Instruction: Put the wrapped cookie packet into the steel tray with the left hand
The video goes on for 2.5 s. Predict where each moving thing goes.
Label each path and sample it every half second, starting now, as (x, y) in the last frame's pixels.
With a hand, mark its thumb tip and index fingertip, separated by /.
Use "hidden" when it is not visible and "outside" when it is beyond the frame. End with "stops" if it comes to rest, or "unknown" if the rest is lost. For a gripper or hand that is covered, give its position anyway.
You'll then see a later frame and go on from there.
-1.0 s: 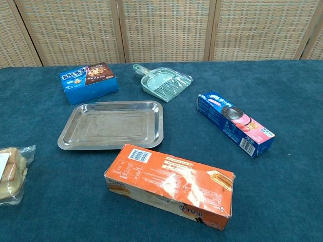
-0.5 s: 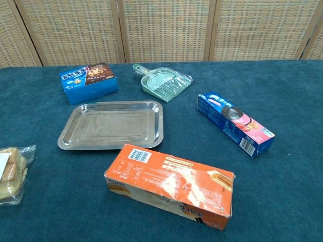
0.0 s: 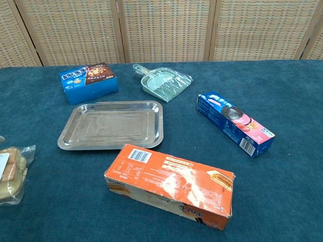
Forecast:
clear-wrapped cookie packet: (4, 175) (4, 181) (19, 97) (91, 108) (111, 125) (111, 125)
left robot hand: (0, 176)/(4, 140) (0, 186)/(13, 161) (0, 104)/(22, 77) (87, 117)/(97, 93) (96, 115)/(111, 74) outside

